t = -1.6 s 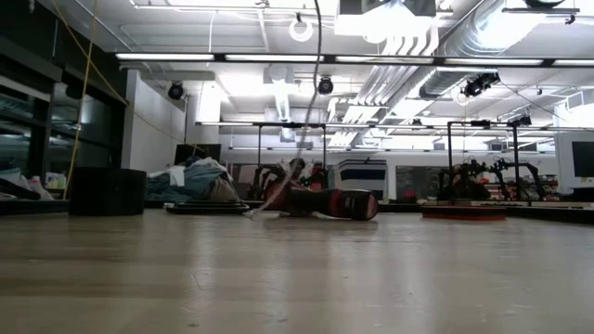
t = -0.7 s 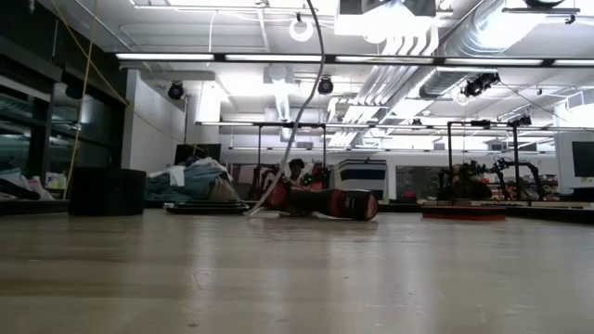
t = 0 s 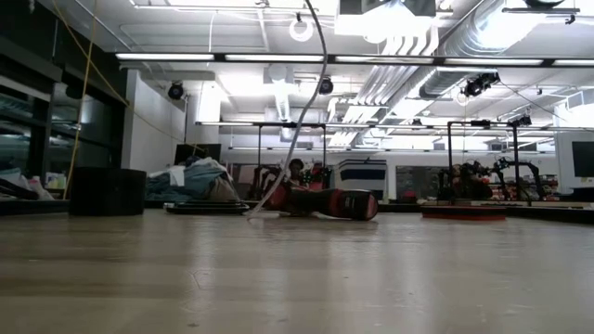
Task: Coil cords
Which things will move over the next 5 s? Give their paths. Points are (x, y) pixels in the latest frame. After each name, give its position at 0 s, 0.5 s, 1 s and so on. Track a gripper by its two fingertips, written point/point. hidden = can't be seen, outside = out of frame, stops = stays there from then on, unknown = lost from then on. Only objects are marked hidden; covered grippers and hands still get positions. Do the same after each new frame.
white cable: (297, 132) (304, 134) (310, 137) (311, 137) (318, 141) (332, 149) (334, 157) (325, 170) (308, 185) (291, 199) (283, 206)
black labelled spool: hidden hidden hidden hidden hidden hidden (141, 148) (105, 193) (103, 197) (101, 201) (111, 203)
robot's left gripper: outside outside outside outside outside outside outside outside (147, 49)/(149, 37) (69, 135)/(83, 130) (96, 160)/(113, 159)
robot's right gripper: outside outside outside outside outside outside outside outside (306, 23)/(306, 23) (312, 33)/(312, 33) (309, 33)/(309, 33)

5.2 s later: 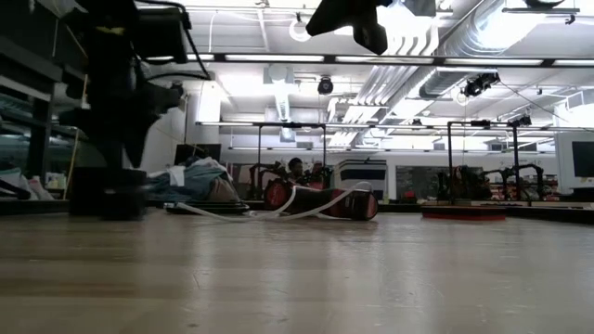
black labelled spool: (121, 204) (125, 206) (122, 207) (121, 207) (121, 207) (121, 207) (143, 169) (165, 132) hidden hidden (113, 59)
robot's left gripper: (118, 168)/(134, 166) (135, 193)/(150, 190) (139, 184)/(152, 178) (124, 167)/(131, 161) (120, 185)/(125, 180) (124, 182)/(126, 177) (109, 208)/(102, 210) (149, 161)/(148, 158) outside outside (116, 45)/(112, 27)
robot's right gripper: (309, 34)/(309, 34) (311, 36)/(311, 36) (313, 39)/(313, 39) (315, 43)/(315, 43) (314, 48)/(314, 48) (314, 49)/(314, 49) (314, 49)/(314, 49) (315, 49)/(315, 49) (323, 39)/(323, 39) outside (263, 129)/(263, 132)

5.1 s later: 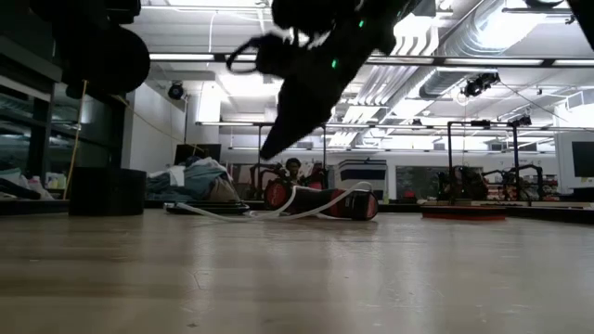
white cable: (283, 206) (288, 207) (292, 209) (317, 193) (344, 173) (371, 152) (376, 147) (377, 146) (377, 146) (377, 146) (381, 154)
black labelled spool: (113, 59) (123, 52) (132, 44) (140, 57) (121, 113) (101, 170) (109, 191) (115, 215) (115, 215) (115, 215) (133, 200)
robot's left gripper: (113, 52)/(109, 34) (128, 38)/(125, 19) (136, 31)/(133, 12) (142, 51)/(137, 36) (101, 134)/(83, 117) (94, 167)/(68, 133) (122, 173)/(102, 140) (141, 158)/(124, 133) (131, 200)/(131, 174) (118, 210)/(120, 186) (178, 145)/(178, 145)
robot's right gripper: (263, 155)/(263, 156) (250, 200)/(253, 200) (260, 246)/(261, 245) (304, 146)/(304, 146) (343, 72)/(343, 72) (348, 63)/(348, 63) (350, 57)/(350, 57) (351, 58)/(351, 58) (351, 58)/(351, 58) (350, 59)/(350, 59) (346, 27)/(346, 27)

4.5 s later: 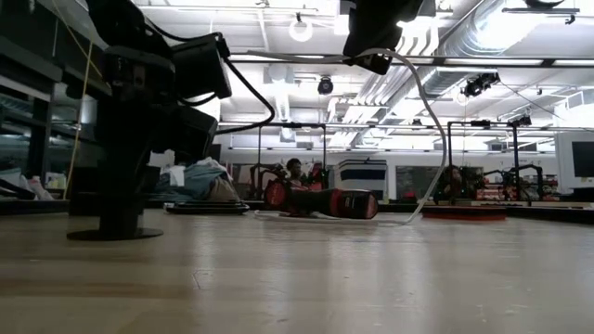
white cable: (377, 146) (381, 154) (386, 162) (386, 171) (371, 180) (370, 182) (373, 184) (374, 184) (375, 184) (376, 184) (383, 187)
black labelled spool: (115, 215) (133, 200) (150, 185) (167, 172) (176, 174) (176, 193) (186, 195) (195, 195) (203, 196) (218, 195) (235, 196)
robot's left gripper: (118, 210)/(120, 186) (178, 145)/(178, 145) (177, 125)/(177, 125) (153, 158)/(153, 158) (172, 160)/(172, 160) (167, 176)/(166, 176) (172, 174)/(164, 174) (167, 166)/(151, 167) (191, 149)/(174, 149) (208, 157)/(195, 154) (212, 172)/(201, 170)
robot's right gripper: (350, 59)/(350, 59) (346, 27)/(346, 27) (279, 16)/(279, 16) (290, 115)/(290, 115) (260, 153)/(260, 153) (263, 157)/(263, 157) (277, 163)/(277, 163) (288, 165)/(288, 165) (292, 163)/(292, 163) (292, 163)/(292, 163) (314, 173)/(314, 173)

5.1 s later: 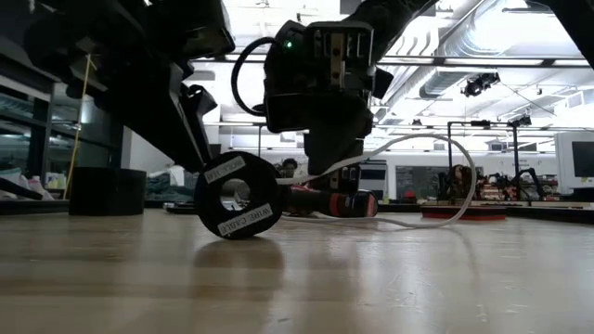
white cable: (385, 187) (407, 187) (428, 187) (432, 186) (430, 186) stops
black labelled spool: (239, 196) (293, 197) (348, 197) (355, 198) (351, 198) (350, 198) (350, 198) (349, 198) (348, 198) (346, 198) (343, 198)
robot's left gripper: (212, 172)/(201, 169) (230, 161)/(220, 159) (258, 146)/(250, 142) (266, 142)/(260, 139) (292, 110)/(286, 103) (314, 137)/(312, 130) (329, 146)/(330, 141) (325, 159)/(326, 156) (333, 160)/(337, 158) (333, 170)/(339, 170) (332, 175)/(337, 175)
robot's right gripper: (319, 174)/(319, 174) (342, 153)/(342, 153) (425, 158)/(425, 158) (441, 154)/(441, 154) (430, 153)/(430, 153) (427, 153)/(427, 153) stops

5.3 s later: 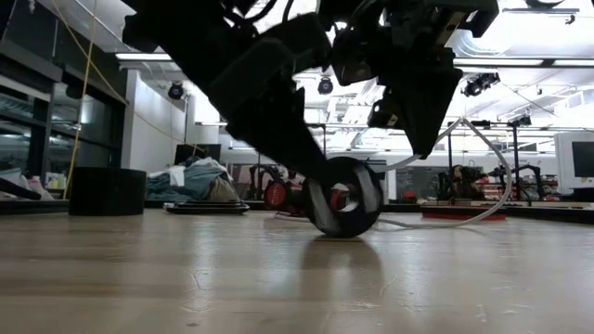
white cable: (427, 186) (428, 186) (434, 185) (441, 184) (442, 184) (443, 183) (444, 183) (445, 183) (452, 182) (469, 179) (507, 177)
black labelled spool: (343, 198) (354, 198) (364, 198) (371, 198) (372, 198) (376, 198) (378, 198) (384, 198) (404, 198) (440, 199) (503, 199)
robot's left gripper: (329, 183)/(333, 184) (327, 189)/(331, 190) (339, 165)/(344, 166) (341, 165)/(344, 166) (345, 172)/(348, 173) (346, 168)/(348, 172) (351, 171)/(353, 173) (353, 188)/(356, 191) (354, 190)/(357, 192) (362, 181)/(366, 183) (375, 163)/(381, 163)
robot's right gripper: (425, 155)/(425, 155) (422, 155)/(422, 155) (432, 151)/(432, 151) (446, 151)/(446, 151) (446, 151)/(446, 151) (449, 147)/(449, 147) (446, 146)/(446, 146) (445, 147)/(445, 147) (450, 150)/(450, 150) (491, 135)/(491, 135) (582, 113)/(582, 113)

